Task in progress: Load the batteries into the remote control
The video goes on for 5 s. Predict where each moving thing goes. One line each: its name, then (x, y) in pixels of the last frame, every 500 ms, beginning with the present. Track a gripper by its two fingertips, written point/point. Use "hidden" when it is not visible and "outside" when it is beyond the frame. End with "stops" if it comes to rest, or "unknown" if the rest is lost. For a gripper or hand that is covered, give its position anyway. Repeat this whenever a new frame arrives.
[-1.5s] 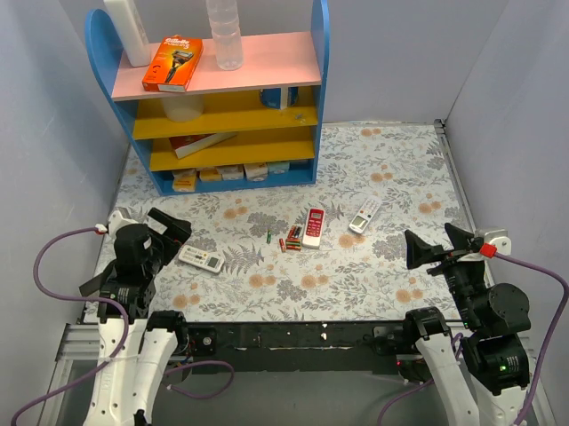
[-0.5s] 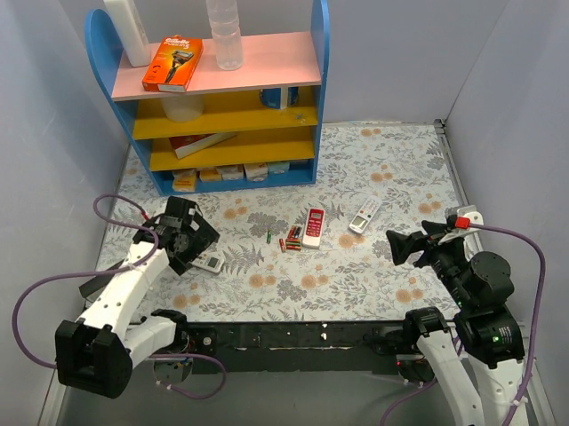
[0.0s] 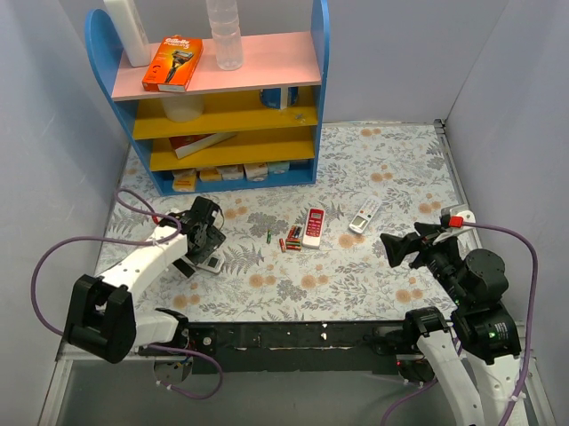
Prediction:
grey and white remote control: (201, 258) (216, 249) (230, 239) (259, 221) (283, 218) (287, 224) (288, 226) (288, 226) (285, 228) stops
robot's left gripper: (192, 270)/(214, 246) (194, 275)/(212, 255) (213, 264)/(226, 253) (261, 225)/(271, 221) (285, 227)/(289, 229) (291, 231)/(292, 233) (292, 231)/(294, 235) (275, 228)/(290, 235) (272, 230)/(292, 238) (274, 242)/(289, 247) (282, 239)/(288, 241)
robot's right gripper: (382, 232)/(413, 223) (375, 237)/(404, 225) (363, 240)/(389, 227) (336, 232)/(352, 230) (298, 226)/(306, 228) (288, 207)/(292, 208) (287, 207)/(289, 207) (286, 203)/(295, 203) (277, 214)/(290, 214) stops

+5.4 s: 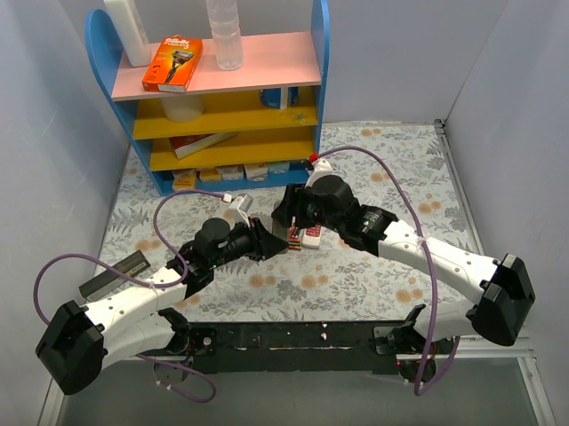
grey and white remote control: (280, 228) (273, 241) (275, 243) (276, 244) (275, 245) (275, 245) (275, 247) (273, 252) (271, 254) (269, 253) (264, 250)
grey battery cover: (280, 218) (274, 230) (277, 232) (278, 232) (278, 233) (278, 234) (277, 235) (276, 241) (276, 247) hidden hidden
robot's left gripper: (283, 242)/(287, 242) (275, 258)/(279, 257) (276, 259)/(280, 260) (276, 260)/(280, 261) (276, 261)/(280, 262) (276, 262)/(279, 263) (275, 263)/(279, 263) (274, 267)/(278, 267) (271, 273)/(275, 273) (268, 271)/(273, 271) (265, 268)/(270, 267)
robot's right gripper: (273, 213)/(290, 210) (275, 224)/(291, 199) (285, 250)/(288, 220) (284, 251)/(284, 226) (280, 247)/(281, 222) (280, 249)/(280, 228) (279, 245)/(280, 228) (278, 240)/(279, 235) (279, 242)/(279, 242) (281, 254)/(281, 254) (295, 258)/(297, 255)

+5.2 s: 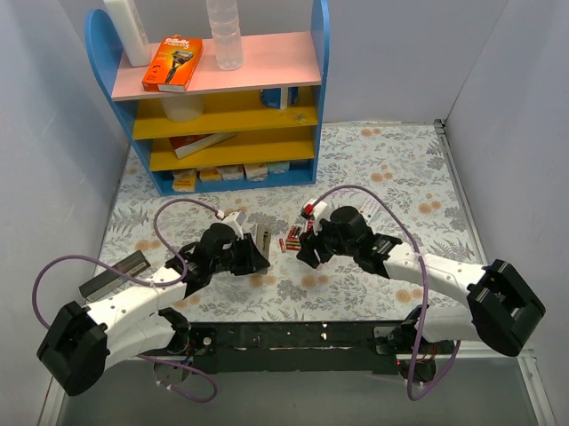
grey and white remote control: (261, 248) (242, 248) (242, 248) (243, 248) (244, 247) (245, 245) (249, 237) (250, 229) stops
red and orange battery: (282, 245) (282, 245) (282, 245) (282, 245) (282, 245) (282, 241) (278, 226) (257, 222) (252, 219) stops
robot's left gripper: (263, 264)/(268, 263) (248, 262)/(252, 260) (249, 262)/(252, 260) (249, 262)/(252, 261) (250, 261)/(253, 261) (252, 259)/(255, 259) (256, 251)/(259, 251) (259, 241)/(262, 240) stops
robot's right gripper: (296, 255)/(307, 243) (283, 239)/(302, 226) (275, 249)/(285, 245) (276, 241)/(282, 239) (277, 241)/(283, 239) (281, 242)/(282, 242) (276, 208)/(277, 208) (250, 208)/(252, 208) (250, 202)/(251, 201) (249, 206)/(250, 205) (251, 209)/(252, 209)

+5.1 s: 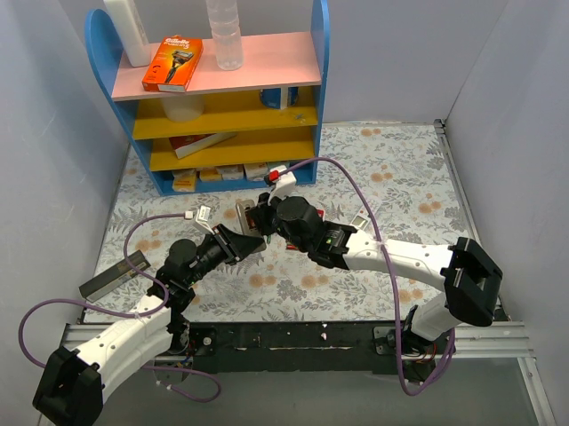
grey and white remote control: (251, 226) (251, 228) (251, 229) (251, 229) (251, 228) (251, 228) (251, 228) (253, 228) (257, 228) (263, 232) (266, 234)
red and orange battery: (252, 219) (252, 221) (252, 222) hidden hidden hidden hidden hidden (259, 220) (266, 224) (269, 226)
robot's left gripper: (259, 239)/(261, 238) (258, 240)/(261, 239) (258, 242)/(261, 240) (259, 242)/(262, 240) (259, 241)/(262, 240) (259, 241)/(262, 240) (259, 241)/(262, 240) (261, 240)/(263, 240) (264, 242)/(267, 242) (269, 246)/(272, 247) (271, 250)/(273, 251)
robot's right gripper: (251, 209)/(252, 209) (250, 211)/(251, 210) (249, 212)/(253, 211) (251, 211)/(257, 210) (250, 212)/(256, 210) (249, 209)/(251, 208) (247, 210)/(252, 207) (245, 207)/(263, 198) (254, 218)/(268, 195) (274, 224)/(280, 208) (272, 225)/(275, 213)

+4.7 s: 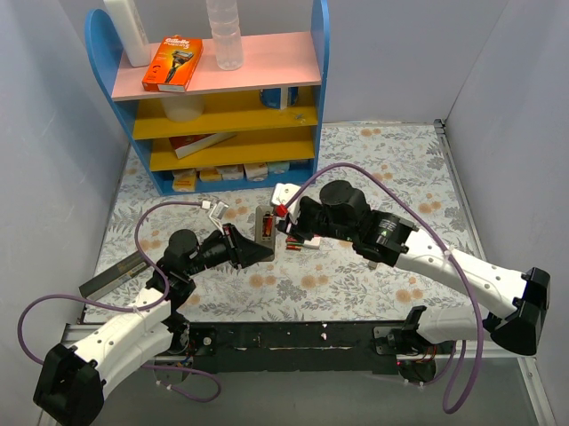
robot's right gripper: (275, 224)/(280, 209) (271, 223)/(273, 213) (268, 220)/(270, 214) (269, 221)/(270, 217) (270, 222)/(270, 221) (263, 224)/(266, 211) (260, 213)/(274, 199) (257, 219)/(271, 213) (255, 221)/(267, 217) stops

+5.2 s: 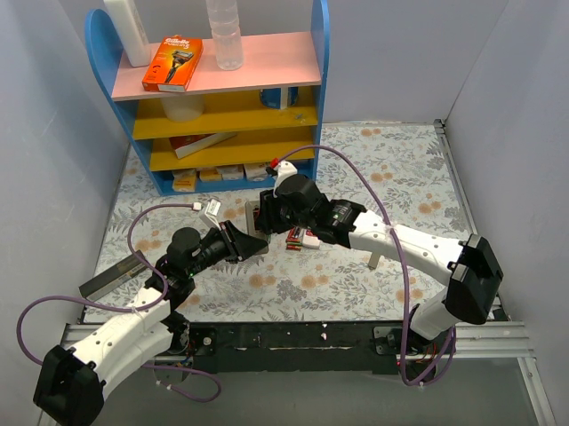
red and orange battery: (260, 219) hidden (262, 222) (263, 222) (264, 224) (264, 224) (264, 224) (265, 224) (265, 225) (265, 226) (266, 230)
robot's left gripper: (263, 242)/(266, 242) (263, 241)/(266, 241) (264, 243)/(267, 243) (267, 245)/(269, 245) (267, 245)/(270, 246) (267, 245)/(270, 246) (267, 245)/(270, 246) (267, 245)/(270, 246) (268, 246)/(270, 247) (268, 248)/(270, 249) (267, 252)/(270, 253)
robot's right gripper: (255, 223)/(265, 219) (255, 221)/(271, 211) (265, 212)/(271, 201) (263, 218)/(265, 212) (263, 219)/(264, 215) (265, 224)/(265, 220) (267, 221)/(270, 212) (264, 216)/(266, 207) (265, 218)/(266, 212) (266, 219)/(266, 218) (266, 223)/(266, 223)

